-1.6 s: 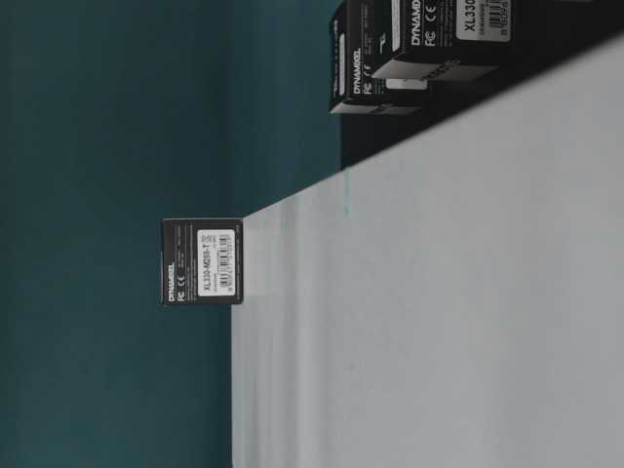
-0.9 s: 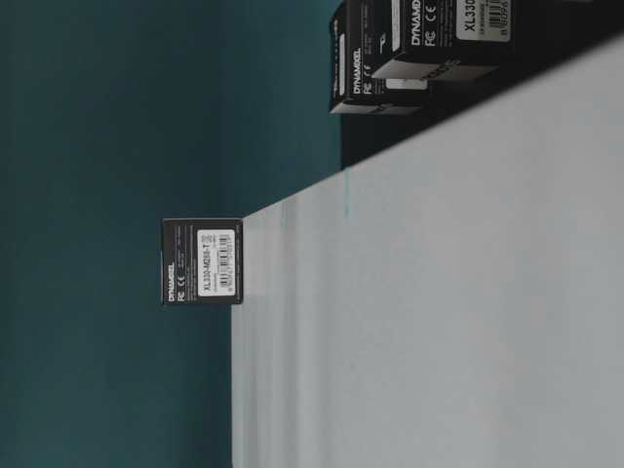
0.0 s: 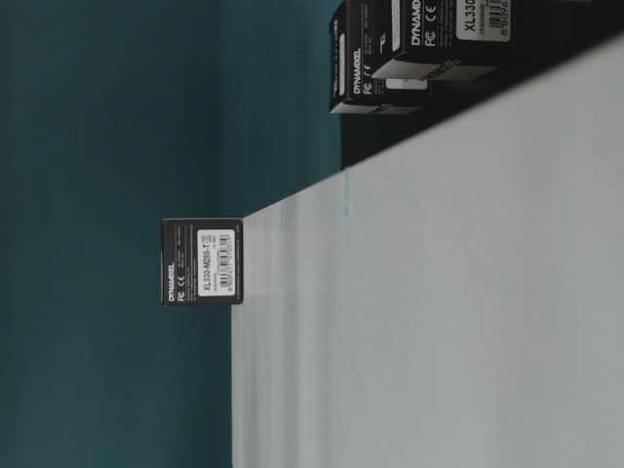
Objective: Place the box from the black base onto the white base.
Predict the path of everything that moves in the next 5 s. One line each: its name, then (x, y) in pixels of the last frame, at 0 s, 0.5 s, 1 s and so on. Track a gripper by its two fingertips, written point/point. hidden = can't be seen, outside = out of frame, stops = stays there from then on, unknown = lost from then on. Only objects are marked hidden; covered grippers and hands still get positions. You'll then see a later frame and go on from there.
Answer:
black Dynamixel box: (384, 55) (384, 55) (384, 55) (384, 55) (384, 55) (384, 55) (384, 53) (353, 42) (225, 62) (168, 151) (148, 244)
black robot gripper: outside outside outside (382, 4)/(364, 23) (378, 24)/(360, 55) (374, 39)/(359, 69) (394, 50)/(372, 69) (371, 44)/(349, 58) (242, 64)/(227, 78) (185, 156)/(177, 161) (165, 251)/(161, 246)

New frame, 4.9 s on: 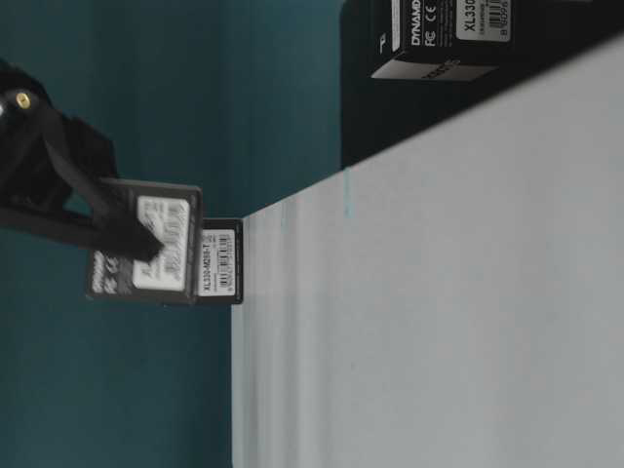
black Dynamixel box: (144, 242) (167, 255) (190, 269) (202, 271) stops
black robot gripper: (162, 249)/(158, 245) (185, 262)/(180, 256) (209, 275)/(202, 267) (224, 277)/(215, 269) (225, 288)/(215, 268) (199, 301)/(193, 271) (41, 264)/(80, 253) (1, 131)/(46, 143) (10, 3)/(55, 30) outside outside

